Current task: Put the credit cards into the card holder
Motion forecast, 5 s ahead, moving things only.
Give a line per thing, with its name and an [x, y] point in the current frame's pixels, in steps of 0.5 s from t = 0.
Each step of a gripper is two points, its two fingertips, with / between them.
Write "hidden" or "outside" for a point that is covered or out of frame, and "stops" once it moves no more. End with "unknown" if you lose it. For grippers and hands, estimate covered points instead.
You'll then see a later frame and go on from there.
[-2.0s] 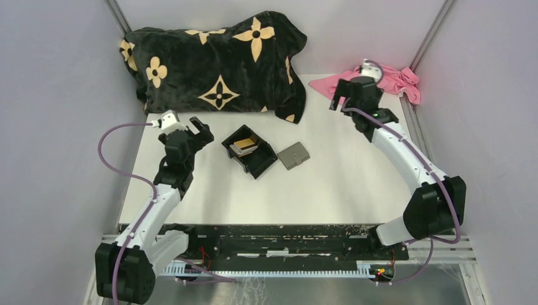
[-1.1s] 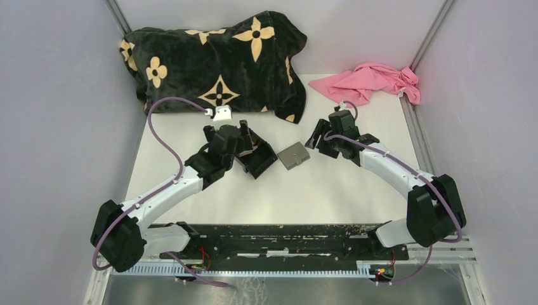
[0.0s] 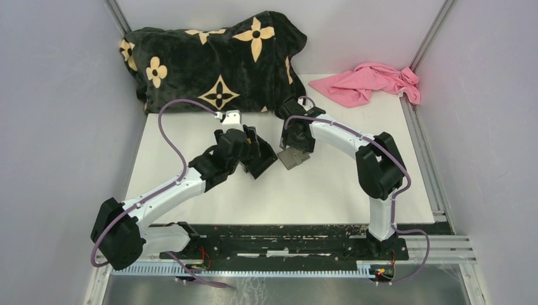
grey card holder wallet: [293, 156] [293, 156] [294, 154] [295, 156] [302, 164] [310, 172] [318, 174] stops
robot's left gripper: [236, 144]/[257, 142] [237, 145]/[257, 143] [237, 145]/[257, 144] [239, 147]/[257, 146] [245, 151]/[263, 151] [259, 158]/[276, 160] [275, 170]/[291, 174] [286, 168]/[302, 173] [292, 164]/[308, 170] [288, 159]/[301, 163] [290, 165]/[300, 168]
robot's right gripper: [287, 148]/[304, 151] [291, 155]/[306, 159] [292, 150]/[307, 155] [295, 155]/[307, 159] [303, 163]/[312, 166] [313, 170]/[320, 171] [323, 176]/[324, 176] [320, 173]/[331, 174] [332, 183]/[335, 184] [335, 182]/[337, 182] [334, 178]/[336, 178]

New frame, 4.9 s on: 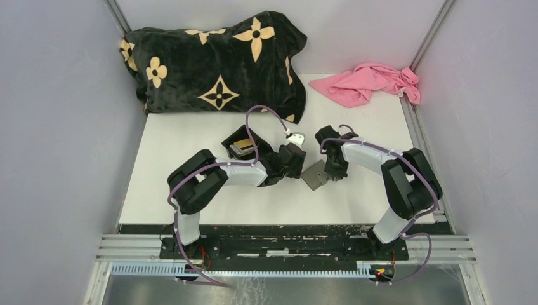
robot's left gripper: [290, 165]/[300, 168] [287, 168]/[297, 172] [288, 174]/[297, 177] [289, 179]/[298, 182] [291, 181]/[300, 181] [293, 182]/[301, 182] [293, 182]/[301, 182] [294, 182]/[302, 182] [296, 182]/[305, 182] [300, 179]/[310, 179] [305, 173]/[314, 173]
robot's right gripper: [335, 178]/[336, 179] [328, 167]/[330, 168] [321, 159]/[327, 160] [318, 152]/[331, 152] [316, 167]/[328, 166] [313, 170]/[326, 168] [312, 174]/[325, 171] [312, 175]/[324, 172] [313, 175]/[320, 172] [314, 175]/[319, 173] [321, 172]/[322, 172]

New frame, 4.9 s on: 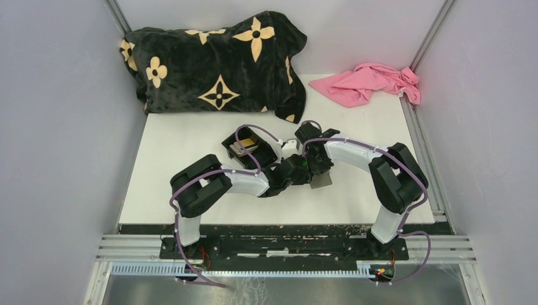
grey card holder wallet: [319, 174] [325, 172] [332, 172] [332, 172] [332, 172] [332, 172] [333, 171] [334, 171] [329, 171] [313, 171] [302, 170]
robot's left gripper: [303, 175]/[313, 174] [313, 170]/[317, 169] [321, 169]/[322, 169] [321, 170]/[322, 169] [321, 170]/[322, 169] [321, 170]/[321, 170] [321, 170]/[321, 170] [321, 171]/[321, 171] [317, 170]/[318, 170] [297, 170]/[297, 170] [277, 171]/[286, 168]
robot's right gripper: [319, 173]/[320, 173] [325, 171]/[325, 171] [325, 164]/[325, 164] [327, 167]/[336, 167] [329, 172]/[339, 171] [331, 172]/[339, 171] [334, 170]/[336, 170] [337, 166]/[338, 166] [341, 160]/[342, 160] [336, 162]/[336, 162] [326, 162]/[333, 163]

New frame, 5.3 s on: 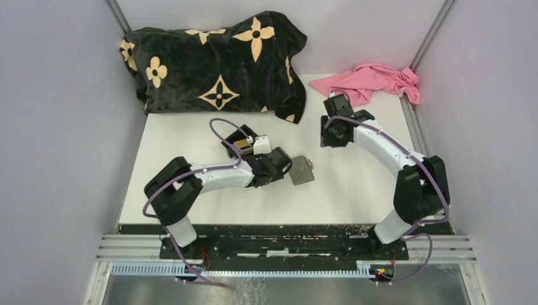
robot's left gripper: [263, 175]/[277, 171] [248, 140]/[269, 132] [225, 158]/[245, 148] [217, 174]/[226, 165] [211, 176]/[217, 168] [221, 170]/[227, 163] [225, 170]/[230, 163] stops
robot's right gripper: [323, 145]/[332, 145] [306, 90]/[329, 92] [253, 113]/[271, 104] [236, 140]/[250, 128] [235, 147]/[248, 136] [236, 152]/[248, 142] [236, 150]/[248, 142] [237, 149]/[245, 145] [236, 150]/[241, 146] stops

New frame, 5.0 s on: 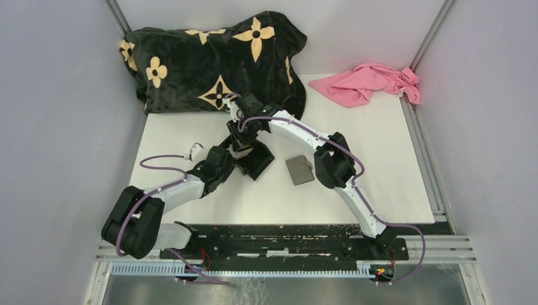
orange credit card: [243, 146] [243, 146] [245, 144] [249, 141] [255, 140] [265, 139] [272, 158] [272, 172] [269, 173] stops
robot's left gripper: [227, 169]/[231, 163] [227, 169]/[231, 163] [225, 169]/[230, 163] [222, 171]/[228, 163] [216, 170]/[228, 156] [218, 155]/[229, 145] [237, 158]/[249, 154] [252, 166]/[262, 165] [255, 169]/[264, 169] [258, 170]/[266, 171] [262, 175]/[263, 175]
robot's right gripper: [234, 150]/[238, 147] [238, 146]/[240, 144] [246, 138]/[246, 138] [252, 133]/[252, 133] [257, 131]/[257, 131] [265, 125]/[265, 125] [281, 151]/[281, 151] [281, 160]/[281, 160] [278, 161]/[278, 161] [276, 165]/[276, 165] [271, 164]/[271, 164]

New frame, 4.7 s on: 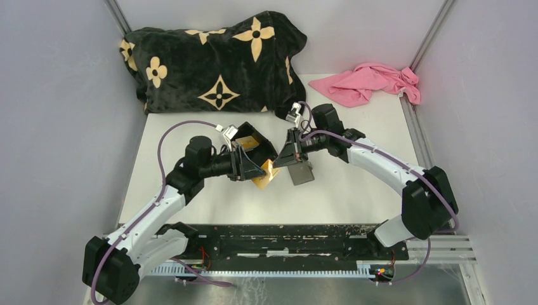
orange credit card: [266, 174] [265, 172] [264, 170] [266, 162] [266, 156] [264, 155] [266, 154] [267, 152] [273, 150] [293, 156] [304, 165]
robot's left gripper: [259, 172]/[265, 172] [263, 175]/[263, 175] [261, 169]/[261, 169] [262, 157]/[262, 157] [265, 155]/[265, 155] [260, 155]/[260, 155] [263, 154]/[263, 154] [265, 152]/[265, 152] [263, 158]/[266, 153] [271, 172]/[276, 168] [279, 179]/[283, 177]
robot's right gripper: [274, 165]/[274, 165] [271, 164]/[271, 164] [271, 150]/[276, 151] [278, 158]/[286, 158] [276, 156]/[282, 158] [278, 152]/[284, 154] [271, 151]/[277, 153] [270, 150]/[271, 151] [276, 147]/[276, 147] [294, 153]/[294, 153] [304, 165]/[304, 165]

